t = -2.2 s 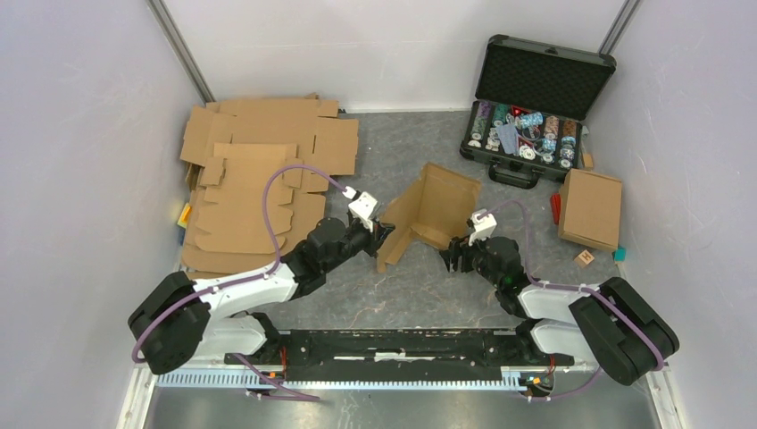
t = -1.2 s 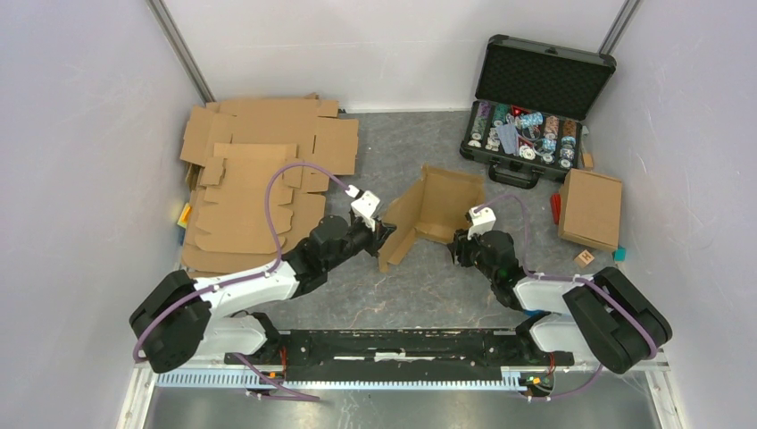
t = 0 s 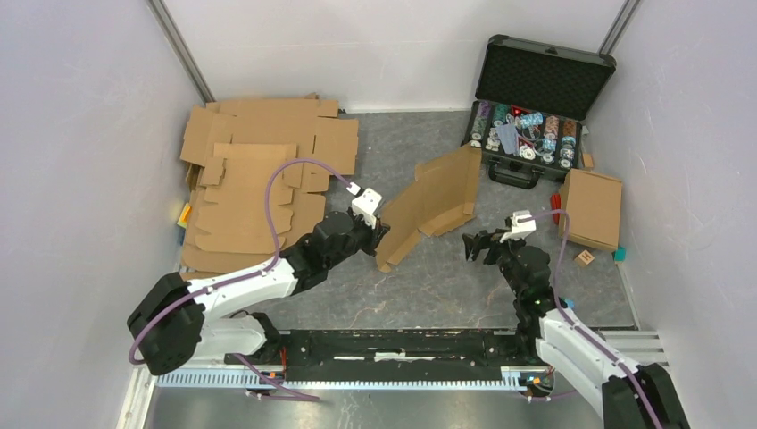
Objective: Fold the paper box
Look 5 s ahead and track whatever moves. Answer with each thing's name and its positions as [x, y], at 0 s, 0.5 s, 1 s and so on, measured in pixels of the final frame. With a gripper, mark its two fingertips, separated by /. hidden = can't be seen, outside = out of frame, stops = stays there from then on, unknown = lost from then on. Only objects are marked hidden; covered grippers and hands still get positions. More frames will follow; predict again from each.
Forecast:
robot's right gripper: [464, 235]/[493, 230] [466, 213]/[490, 212] [457, 184]/[478, 178] [456, 195]/[468, 190] [450, 217]/[461, 211] [448, 233]/[470, 226] [447, 234]/[470, 227] [451, 226]/[477, 217] [457, 216]/[484, 207] [456, 207]/[478, 201] [464, 192]/[466, 192]

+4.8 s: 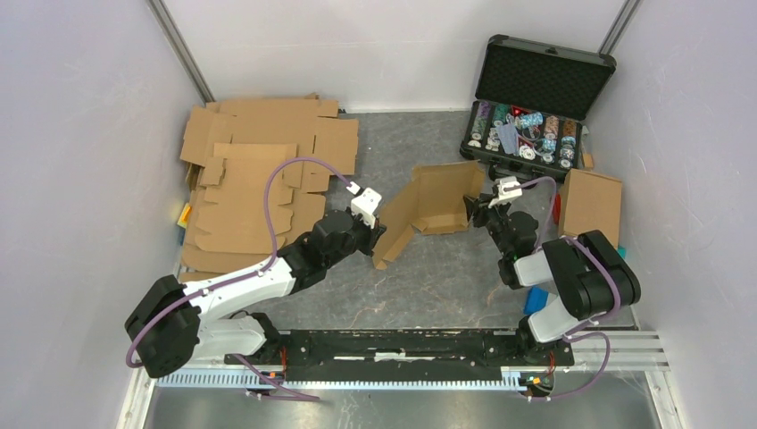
brown cardboard box blank: [429, 206] [421, 205] [413, 205] [407, 203] stops
robot's left gripper: [386, 227]/[386, 227] [382, 224]/[382, 224] [379, 224]/[379, 224] [368, 215]/[368, 215] [368, 218]/[368, 218] stops
robot's right gripper: [464, 195]/[474, 192] [456, 198]/[456, 198] [454, 216]/[454, 216] [433, 218]/[433, 218] [431, 222]/[438, 221] [426, 220]/[443, 216] [421, 225]/[443, 220] [420, 232]/[442, 228] [418, 231]/[435, 227] [423, 230]/[433, 229] [415, 231]/[433, 227]

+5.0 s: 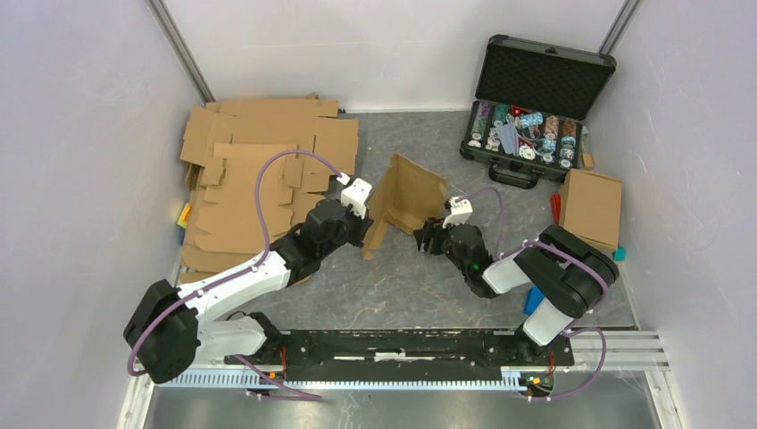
robot's right gripper: [414, 231]/[433, 227] [409, 233]/[431, 227] [409, 231]/[432, 225] [409, 233]/[433, 225] [409, 235]/[436, 224] [412, 240]/[439, 228] [415, 240]/[442, 228] [416, 236]/[441, 225] [424, 229]/[441, 222] [421, 228]/[444, 219] [426, 236]/[453, 223]

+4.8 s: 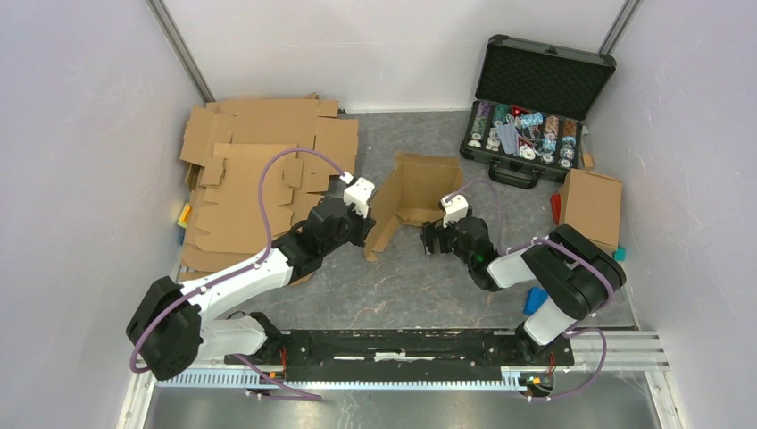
robot's right gripper: [422, 233]/[448, 222] [431, 245]/[457, 232] [431, 225]/[454, 209] [430, 219]/[450, 202] [446, 210]/[471, 198] [431, 203]/[451, 188] [423, 226]/[444, 208] [429, 233]/[453, 217] stops

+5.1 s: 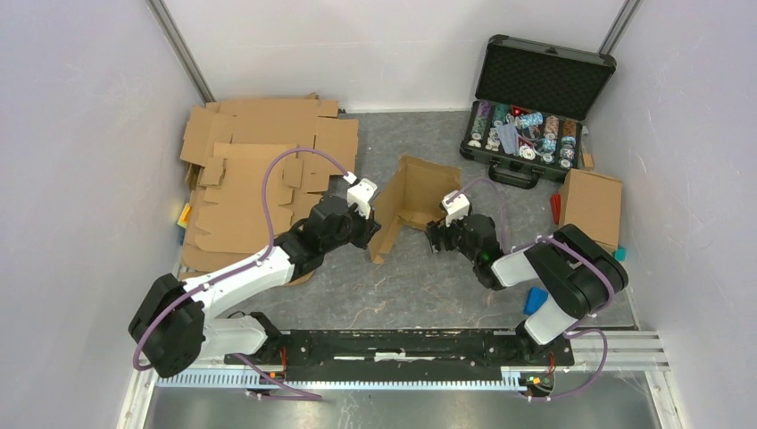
robot's right gripper: [426, 231]/[448, 217] [429, 227]/[448, 217] [431, 220]/[447, 215] [431, 216]/[444, 212] [432, 215]/[444, 212] [427, 214]/[447, 211] [432, 214]/[443, 212] [429, 206]/[440, 204] [427, 208]/[446, 204] [424, 209]/[449, 204] [432, 209]/[446, 206]

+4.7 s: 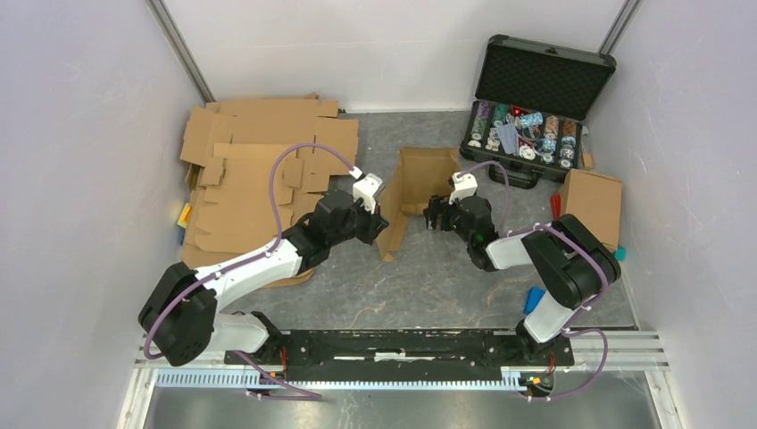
robot's left gripper: [388, 223]/[388, 223] [388, 223]/[388, 223] [388, 223]/[388, 223] [387, 223]/[388, 223] [386, 226]/[387, 226] [385, 228]/[385, 228] [384, 230]/[384, 230] [382, 229]/[382, 229] [373, 222]/[381, 227] [366, 219]/[376, 224] [365, 210]/[386, 223]
robot's right gripper: [424, 210]/[449, 204] [436, 208]/[448, 206] [436, 208]/[448, 206] [426, 214]/[453, 206] [436, 208]/[462, 201] [426, 221]/[450, 210] [461, 187]/[489, 183] [463, 165]/[482, 157] [465, 182]/[467, 180] [461, 208]/[465, 206] [457, 219]/[464, 217]

